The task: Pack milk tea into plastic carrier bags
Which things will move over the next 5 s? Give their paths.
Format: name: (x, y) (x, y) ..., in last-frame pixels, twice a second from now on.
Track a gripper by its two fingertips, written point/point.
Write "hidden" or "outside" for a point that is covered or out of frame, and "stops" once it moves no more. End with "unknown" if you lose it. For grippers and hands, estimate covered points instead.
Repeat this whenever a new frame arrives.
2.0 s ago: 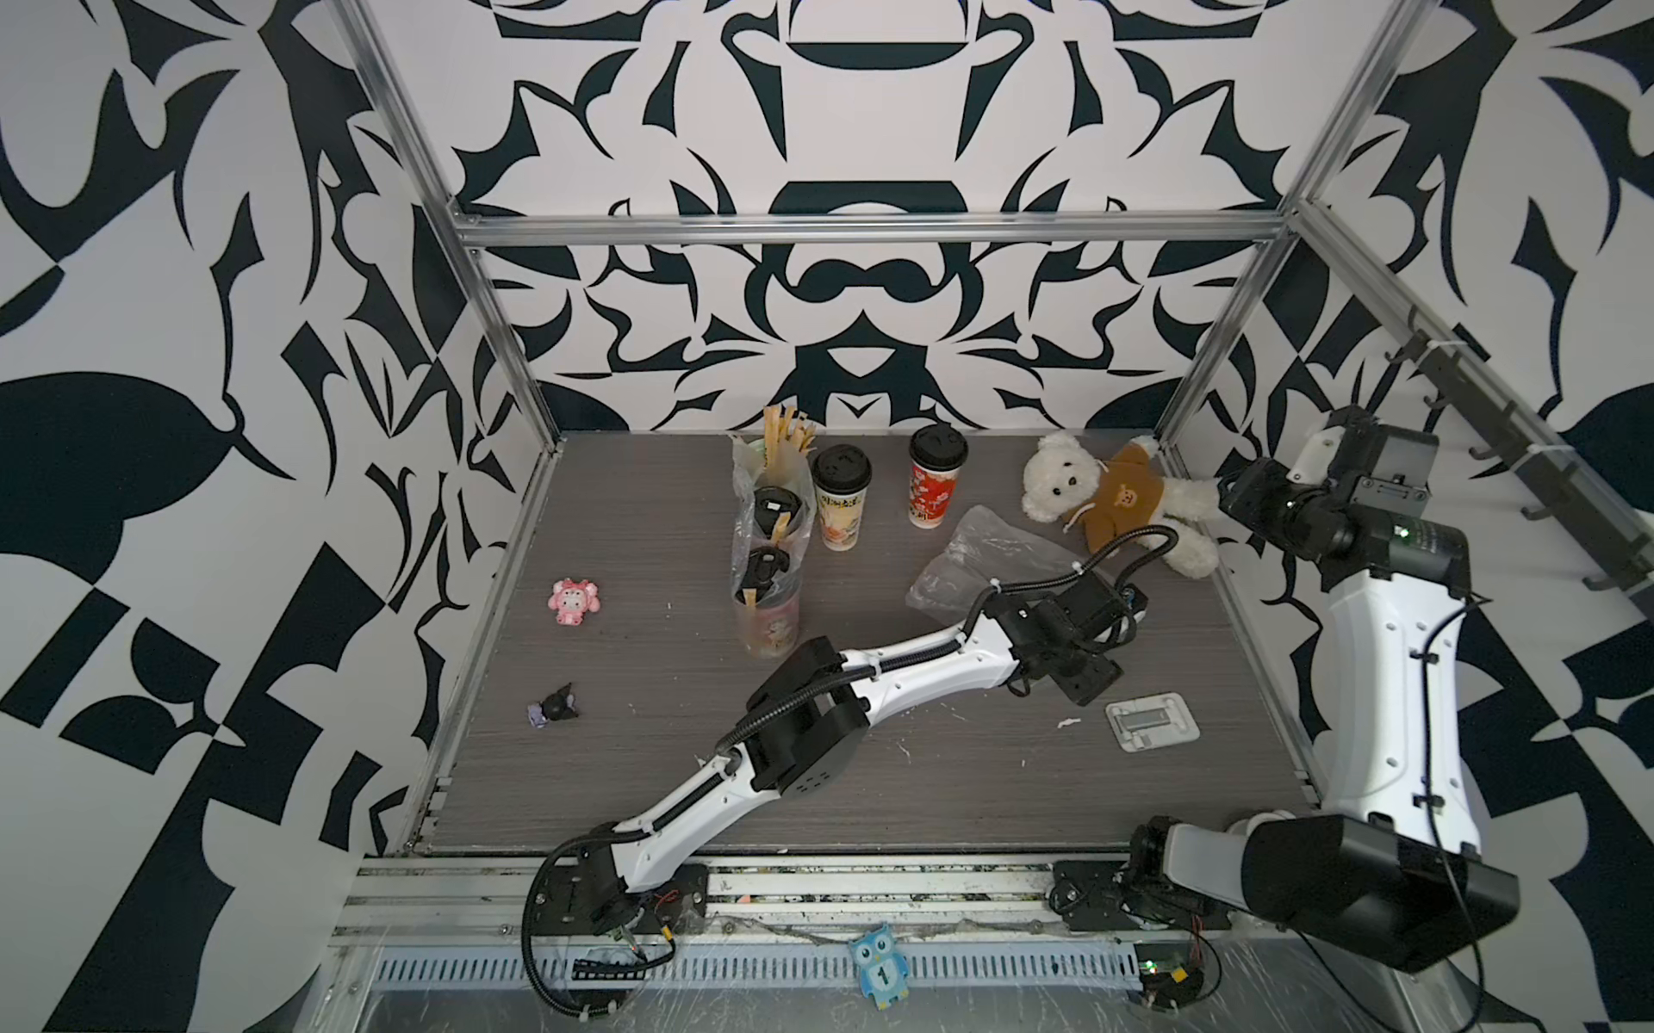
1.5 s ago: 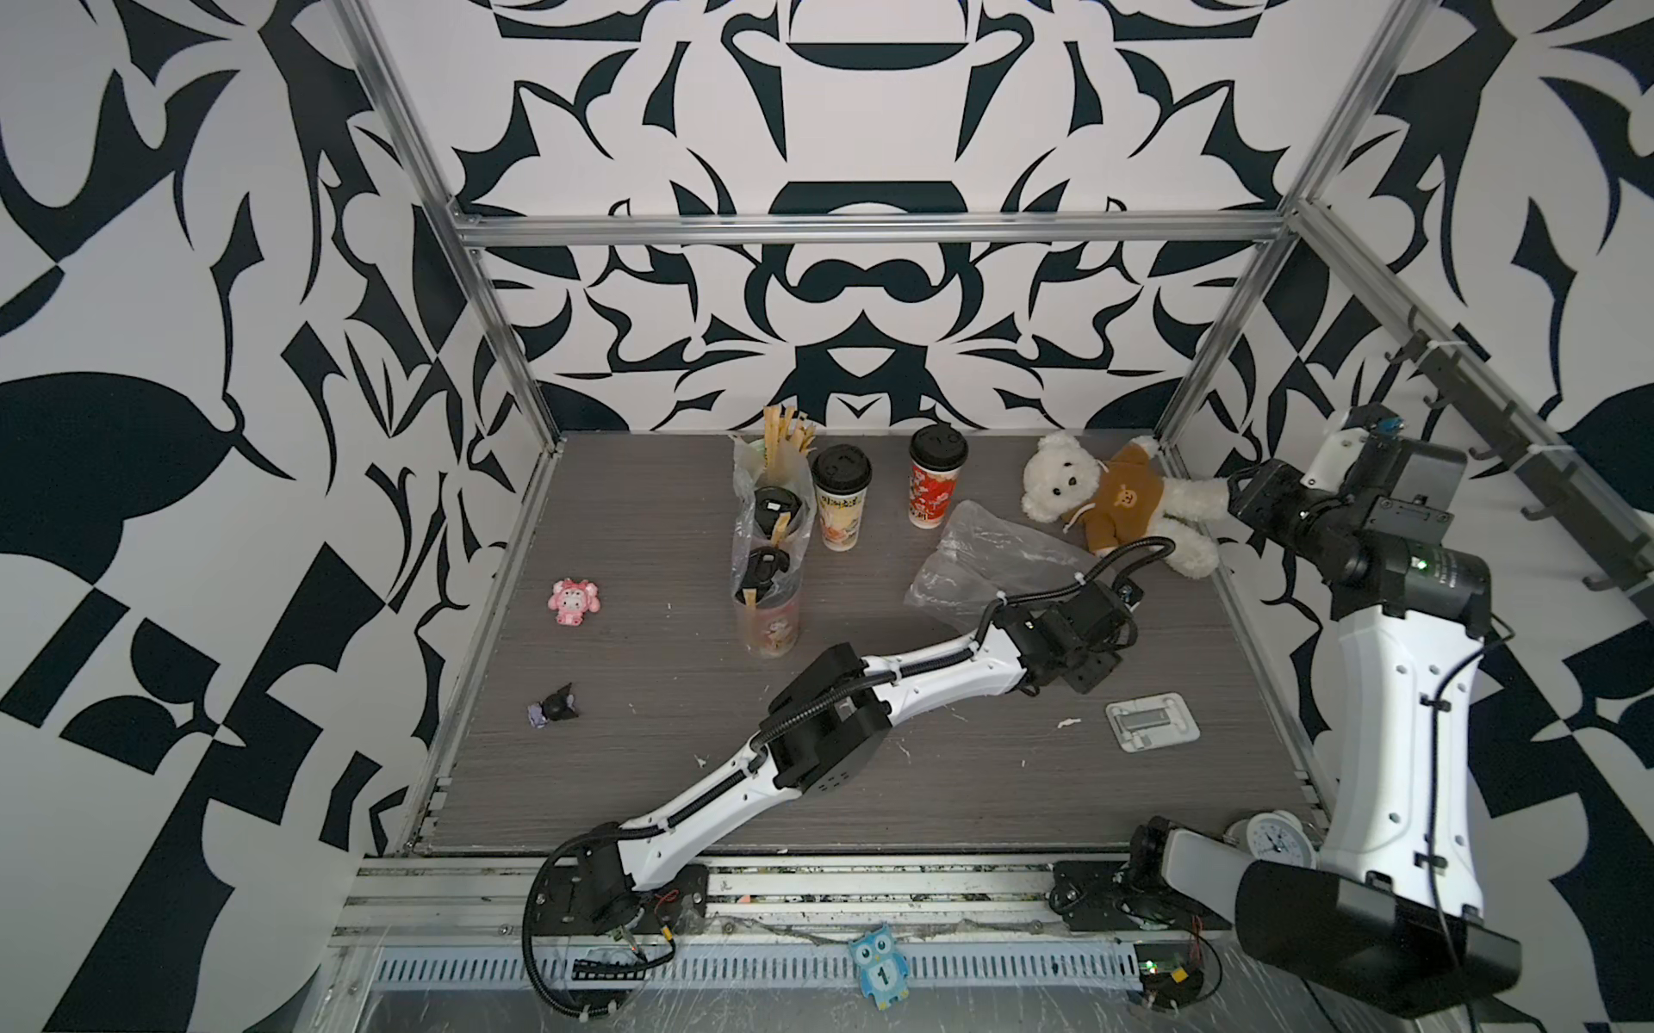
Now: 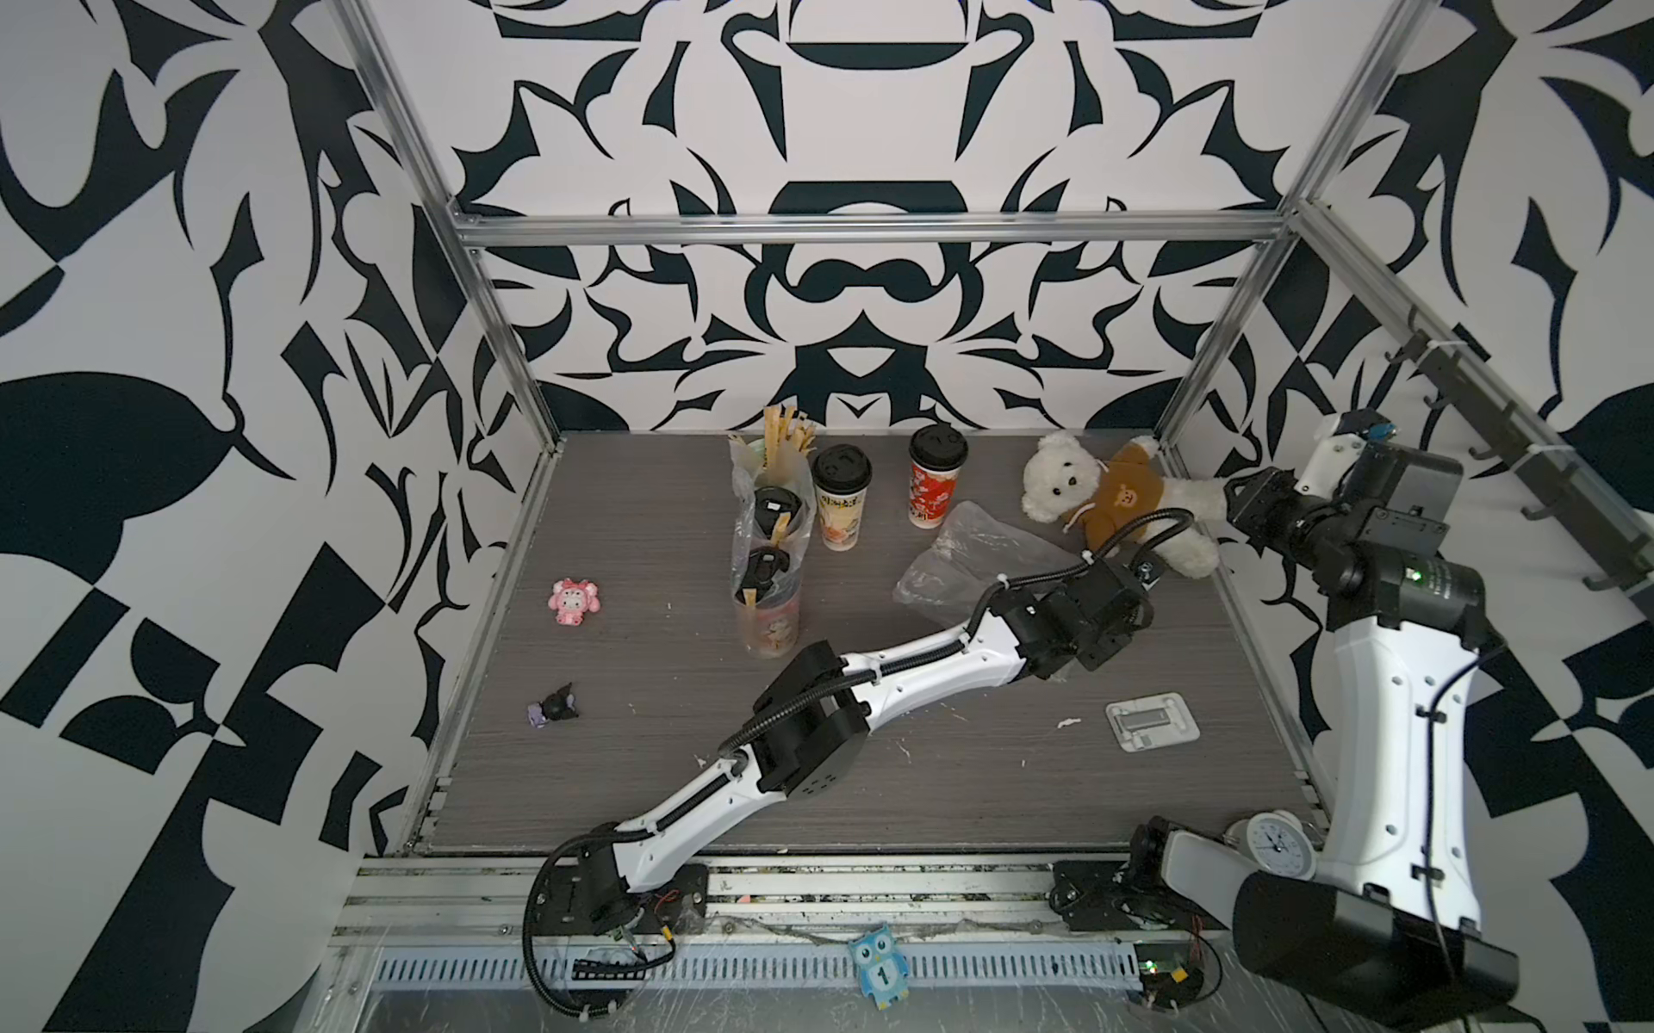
clear plastic carrier bag: (992, 571) (992, 573) (979, 581) (967, 611) (959, 628) (982, 630) (974, 664) (905, 666) (902, 677) stops
left gripper: (1116, 602)/(1132, 625) (1101, 638)/(1109, 648) (1080, 633)/(1088, 640) (1080, 631)/(1086, 639) (1078, 630)/(1083, 638) (1023, 553)/(1026, 560) (972, 591)/(974, 599) (915, 612)/(917, 620) (905, 630)/(907, 638) stops
right gripper: (1225, 511)/(1233, 483) (1222, 511)/(1230, 483) (1220, 511)/(1228, 483) (1218, 511)/(1226, 483) (1212, 514)/(1220, 486) (1132, 496)/(1140, 467) (992, 455)/(1000, 424) (923, 444)/(930, 411) (912, 452)/(928, 418) (910, 449)/(954, 434) (910, 449)/(954, 434)

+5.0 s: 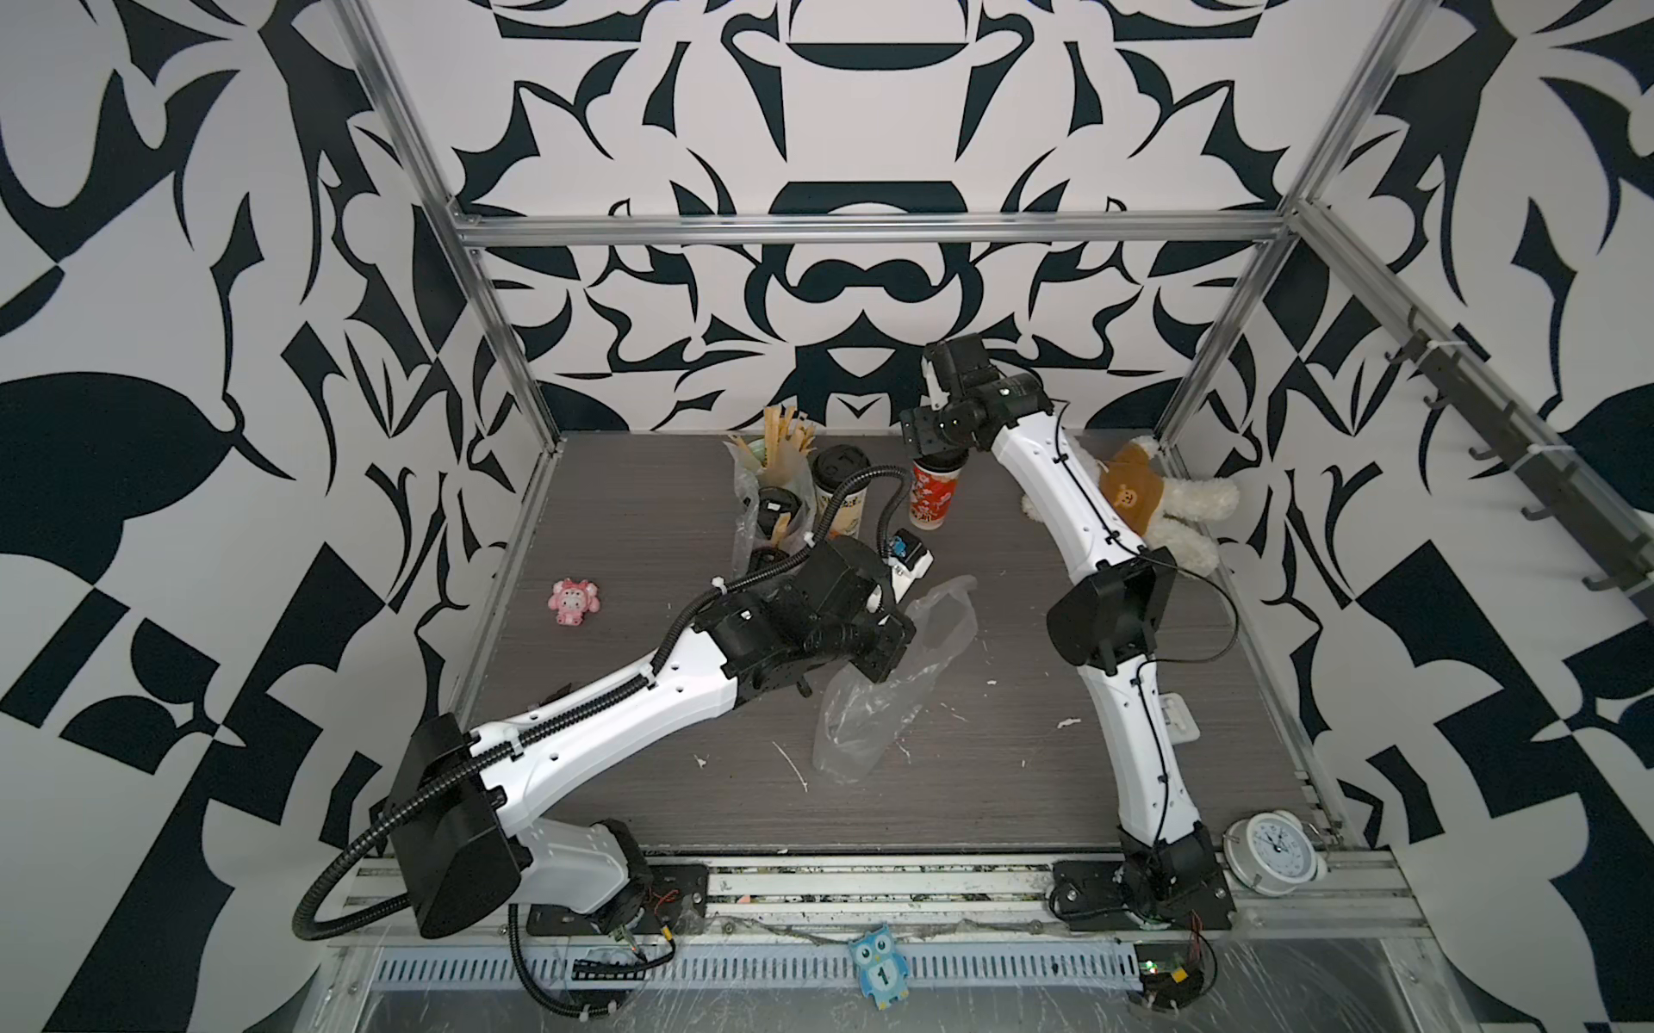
clear plastic carrier bag: (889, 674) (889, 671) (889, 669) (893, 669) (891, 667) (890, 656) (908, 632) (918, 627) stops
red milk tea cup with black lid: (936, 475) (936, 475) (936, 475) (936, 475) (937, 475) (952, 455) (998, 445) (1019, 468) (1021, 493) (1021, 506) (1021, 511)
left gripper: (907, 630)/(910, 638) (907, 630)/(910, 638) (910, 630)/(912, 638) (910, 630)/(912, 638) (910, 629)/(912, 637) (919, 610)/(921, 618) (951, 564)/(954, 571) (967, 540)/(970, 548) (967, 540)/(969, 547) (959, 545)/(961, 553) (954, 550)/(956, 558)
right gripper: (910, 449)/(954, 434) (910, 449)/(954, 434) (913, 450)/(956, 437) (914, 451)/(958, 438) (916, 451)/(960, 438) (938, 432)/(978, 414) (1005, 435)/(1021, 393) (1039, 474)/(1047, 417) (1047, 514)/(1054, 455) (1052, 524)/(1060, 462) (1057, 527)/(1065, 462)

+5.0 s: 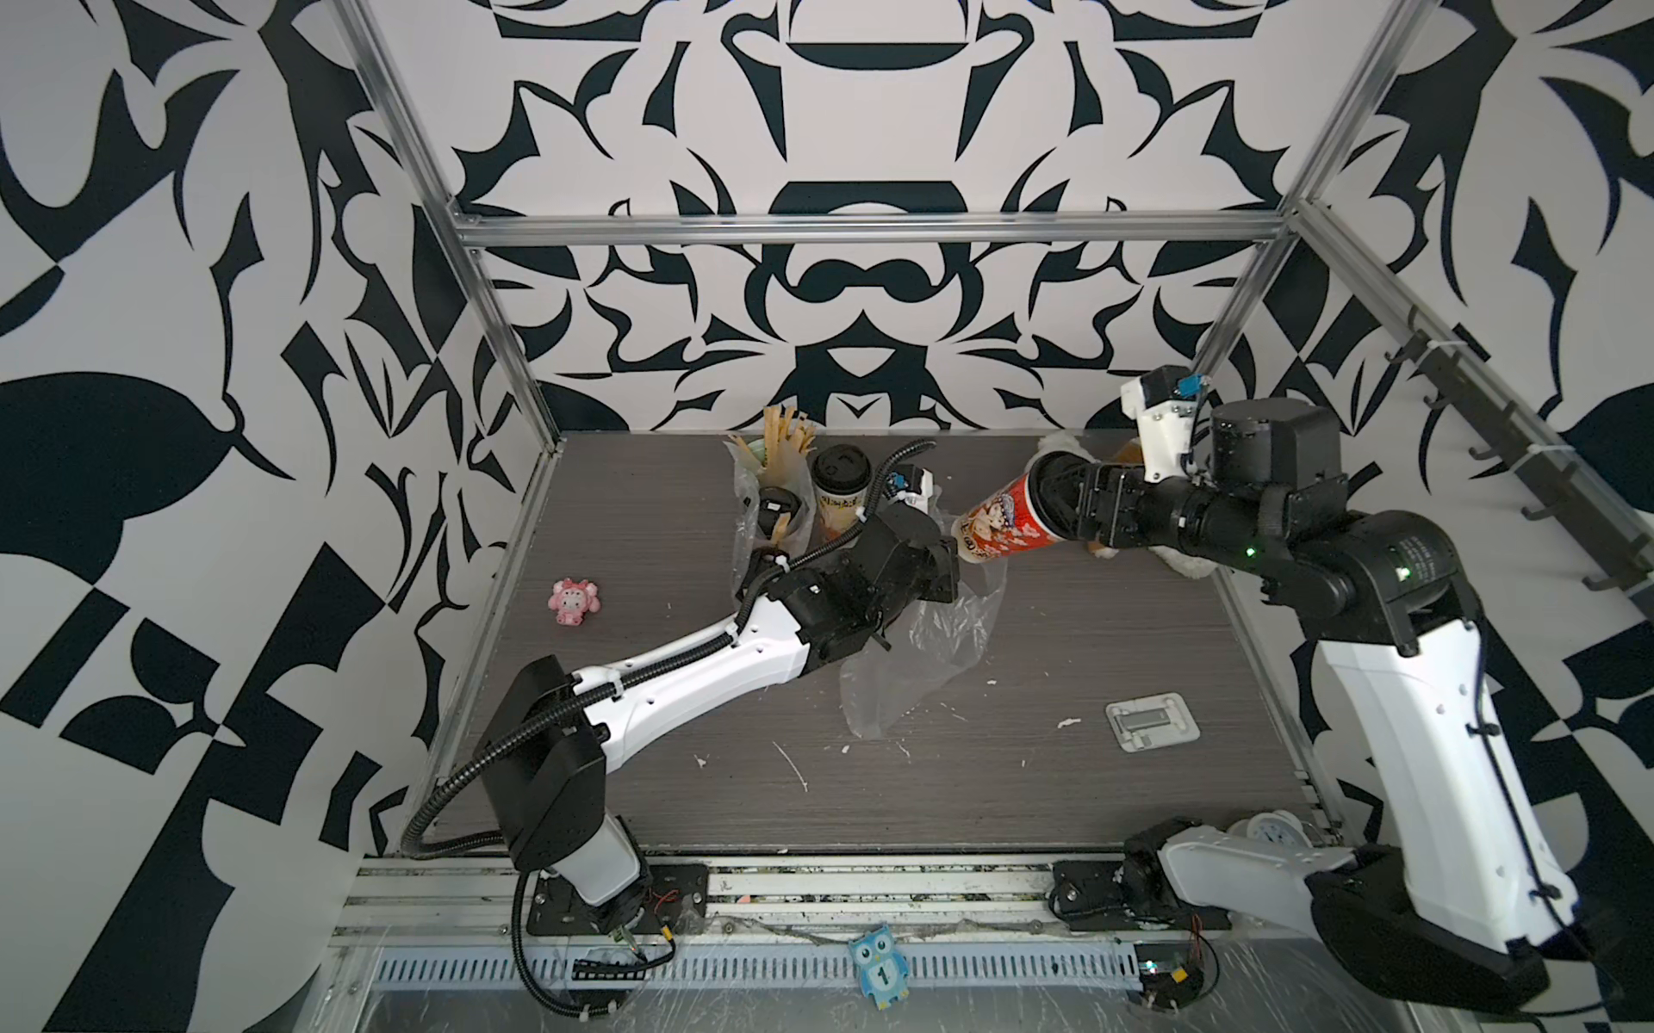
clear plastic carrier bag: (923, 628) (919, 608) (918, 594) (926, 586) (943, 575) (941, 574) (923, 575) (917, 590) (914, 618) stops
red milk tea cup with black lid: (1021, 511) (1010, 542) (996, 567) (971, 590) (954, 606) (941, 615) (923, 622) (921, 639) (915, 667) (911, 678) (910, 681)
left gripper: (954, 550)/(956, 558) (945, 541)/(948, 549) (936, 532)/(941, 540) (939, 530)/(944, 538) (941, 522)/(946, 530) (940, 515)/(945, 523) (939, 512)/(944, 520) (928, 523)/(933, 531) (893, 557)/(898, 565) (867, 583)/(872, 590) (849, 601)/(854, 608)
right gripper: (1057, 527)/(1065, 462) (1046, 552)/(1049, 488) (1037, 570)/(1034, 508) (1012, 589)/(1005, 528) (996, 604)/(984, 547) (982, 615)/(973, 560) (955, 630)/(949, 578) (944, 644)/(939, 594) (921, 664)/(920, 619) (910, 676)/(911, 631) (905, 683)/(906, 637)

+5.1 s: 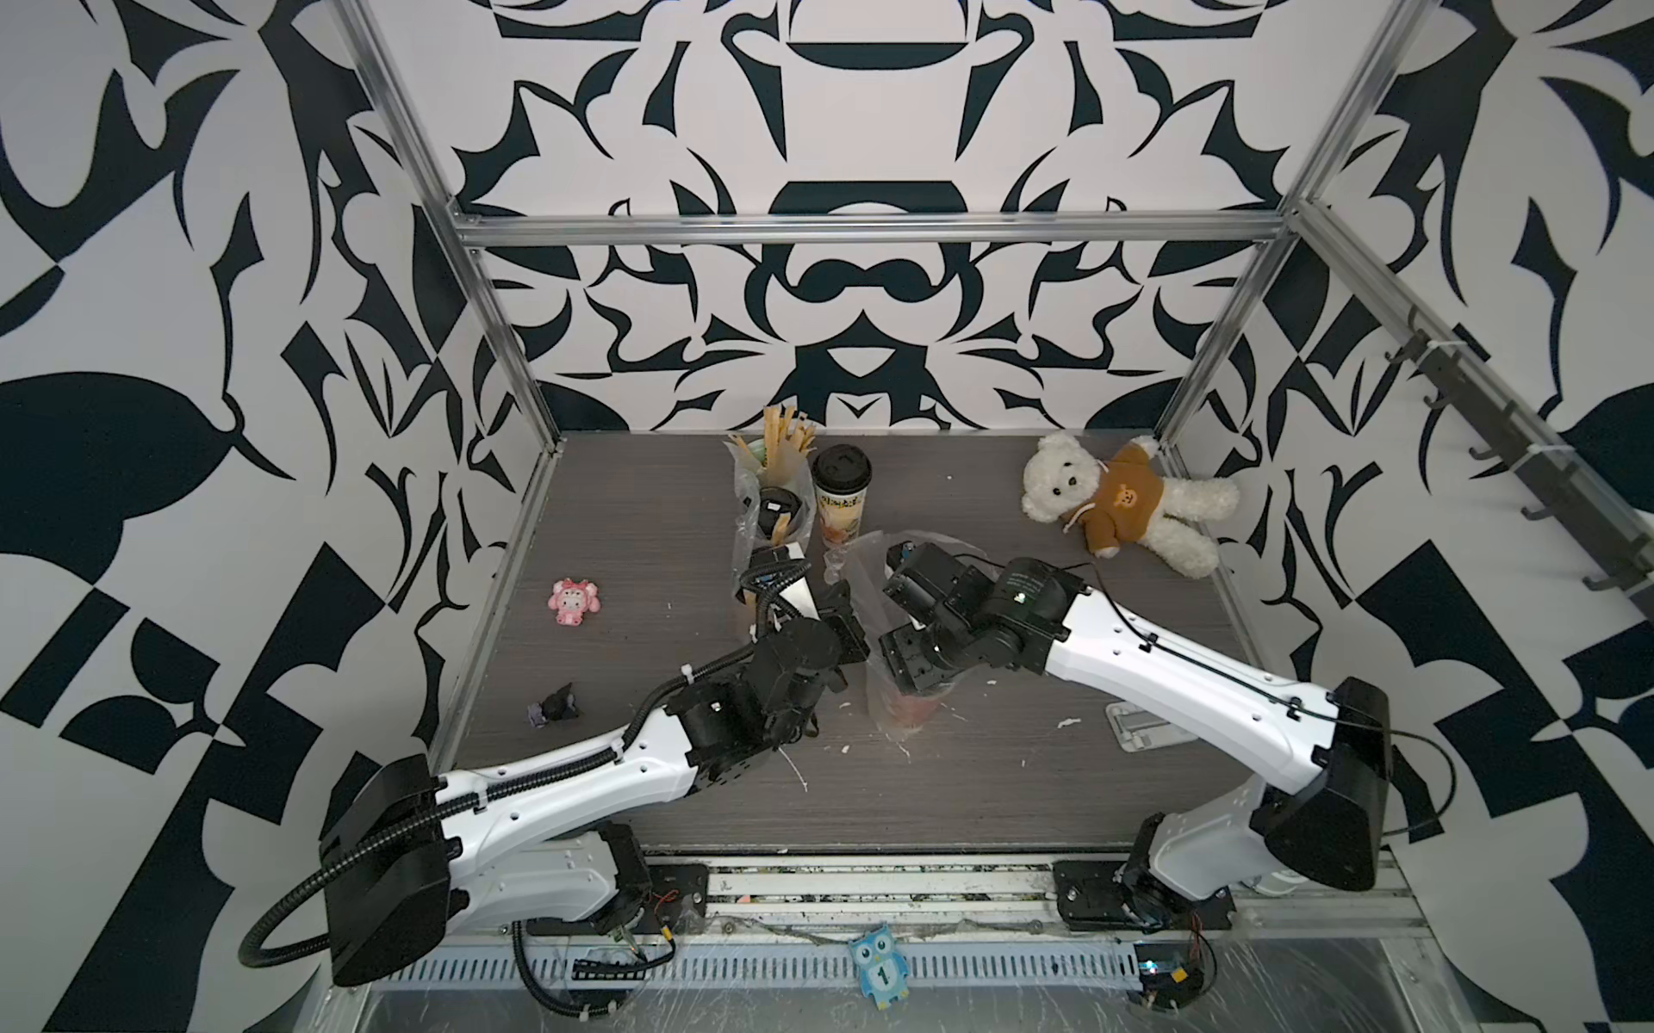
cream milk tea cup with black lid: (840, 496) (840, 496) (840, 496) (840, 496) (840, 496) (840, 496) (840, 496) (840, 496) (840, 496) (846, 484) (875, 426)
right gripper: (905, 684)/(905, 638) (897, 677)/(881, 628) (895, 567)/(882, 523) (826, 489)/(828, 455) (821, 482)/(851, 455) (817, 480)/(855, 457) (817, 480)/(855, 457) (819, 480)/(855, 457) (820, 480)/(855, 457) (830, 469)/(862, 443) (871, 413)/(893, 373)

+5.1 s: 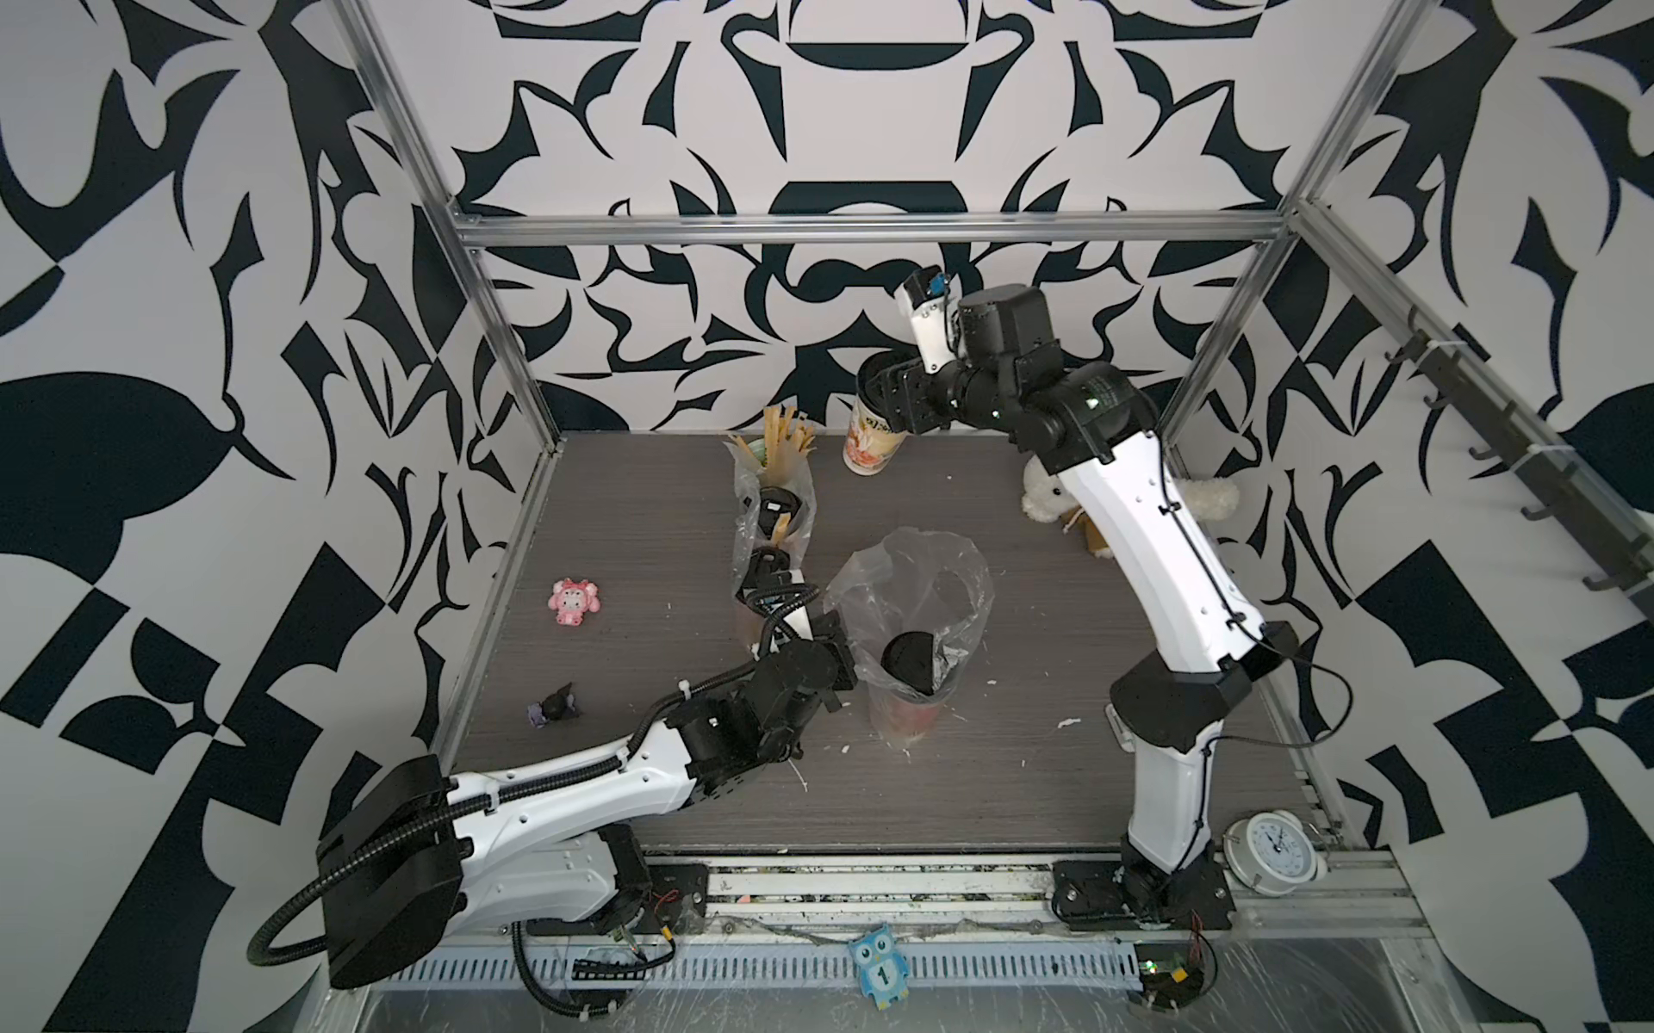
cream milk tea cup with black lid: (879, 418) (930, 467) (928, 538) (917, 560) (915, 545) (907, 560) (898, 566) (894, 568) (889, 583) (887, 601) (886, 609)
right gripper: (876, 405)/(897, 364) (941, 460)/(959, 405) (946, 530)/(947, 473) (928, 547)/(930, 493) (928, 537)/(928, 483) (917, 553)/(917, 504) (905, 563)/(905, 514) (895, 568)/(897, 519) (882, 583)/(887, 536) (878, 603)/(881, 556) (875, 612)/(876, 564)

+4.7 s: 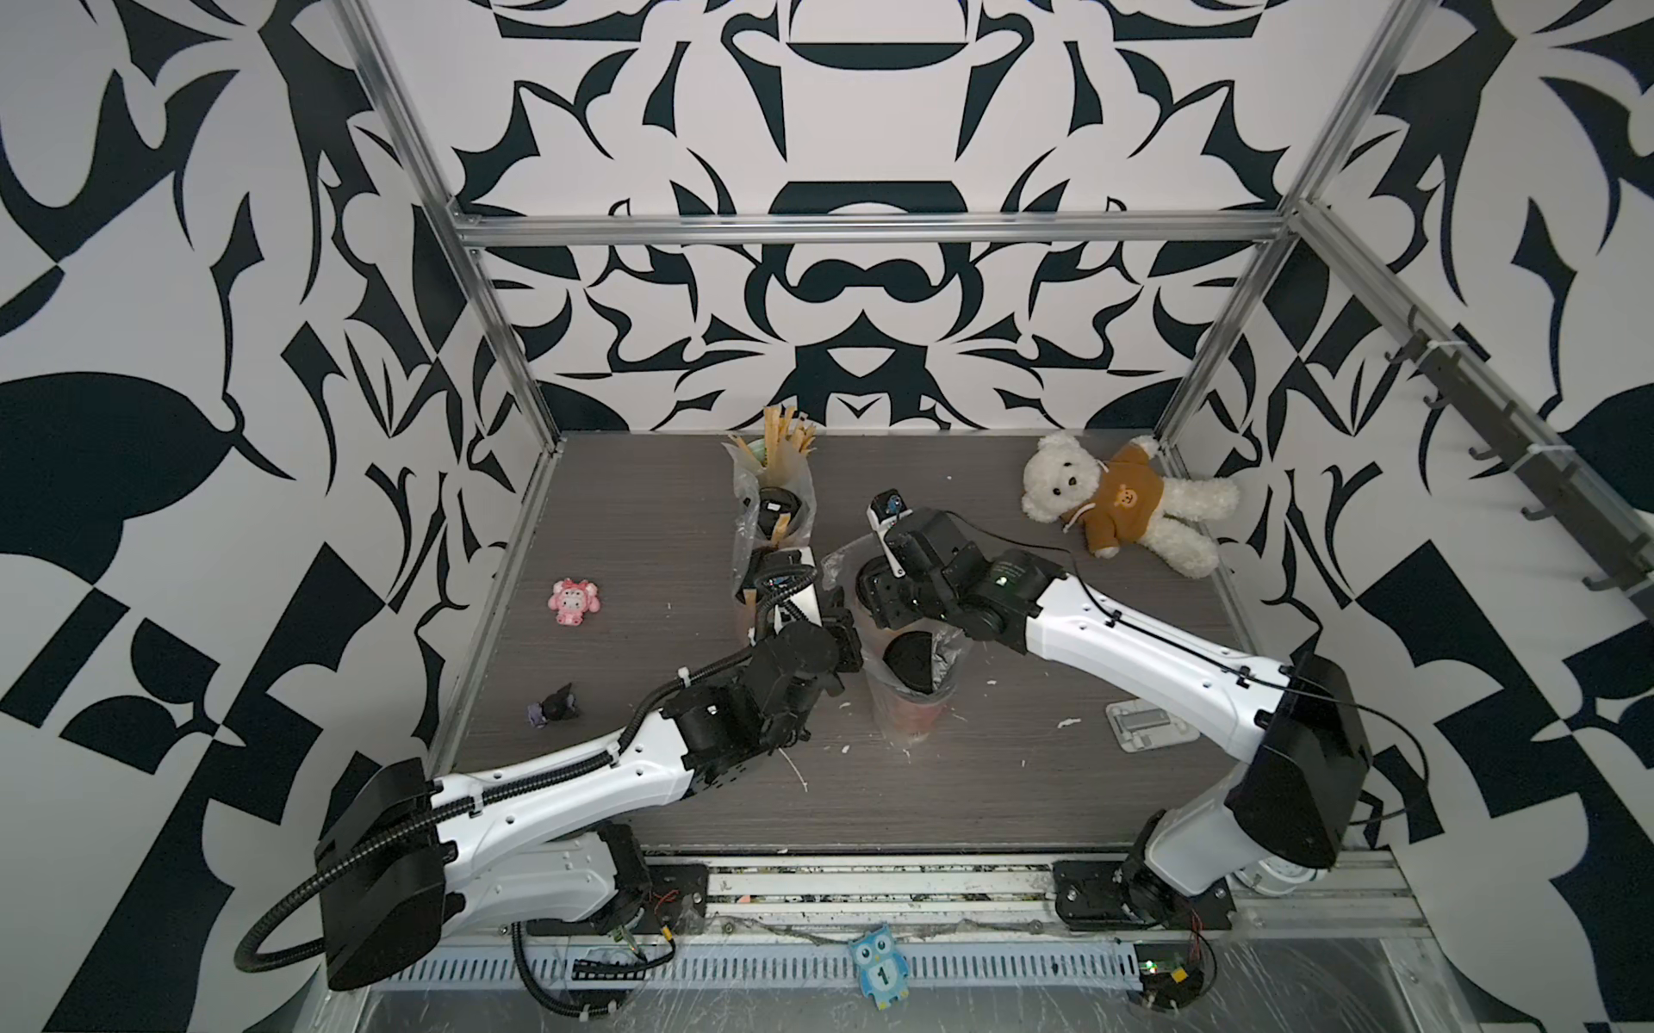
right gripper: (876, 612)/(879, 566) (873, 612)/(873, 563) (876, 594)/(866, 553) (856, 527)/(847, 492) (837, 470)/(830, 442) (824, 455)/(817, 429) (820, 445)/(812, 419) (822, 444)/(814, 418) (818, 444)/(810, 420) (808, 446)/(805, 431) (806, 445)/(805, 436)

